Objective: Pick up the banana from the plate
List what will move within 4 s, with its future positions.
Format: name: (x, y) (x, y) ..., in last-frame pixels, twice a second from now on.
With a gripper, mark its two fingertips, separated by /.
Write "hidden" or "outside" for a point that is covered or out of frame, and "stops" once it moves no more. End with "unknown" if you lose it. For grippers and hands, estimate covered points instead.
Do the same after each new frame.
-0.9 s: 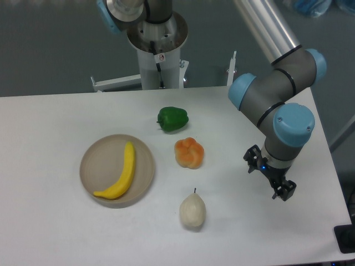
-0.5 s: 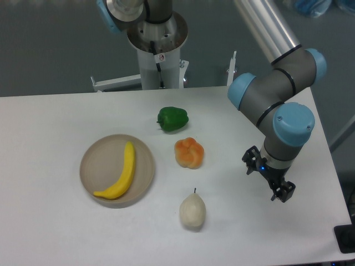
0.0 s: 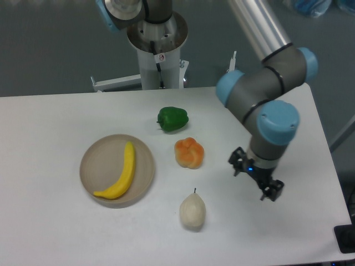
yellow banana: (123, 175) (123, 175) (123, 175) (123, 175) (123, 175) (123, 174) (130, 174) (181, 178) (252, 174)
robot gripper: (235, 176)/(262, 199) (189, 168)/(215, 188) (142, 160)/(169, 177) (114, 159)/(140, 172) (111, 164)/(138, 176) (116, 168)/(136, 177) (129, 170)/(140, 176) (182, 172)/(194, 178) (252, 170)/(265, 177)

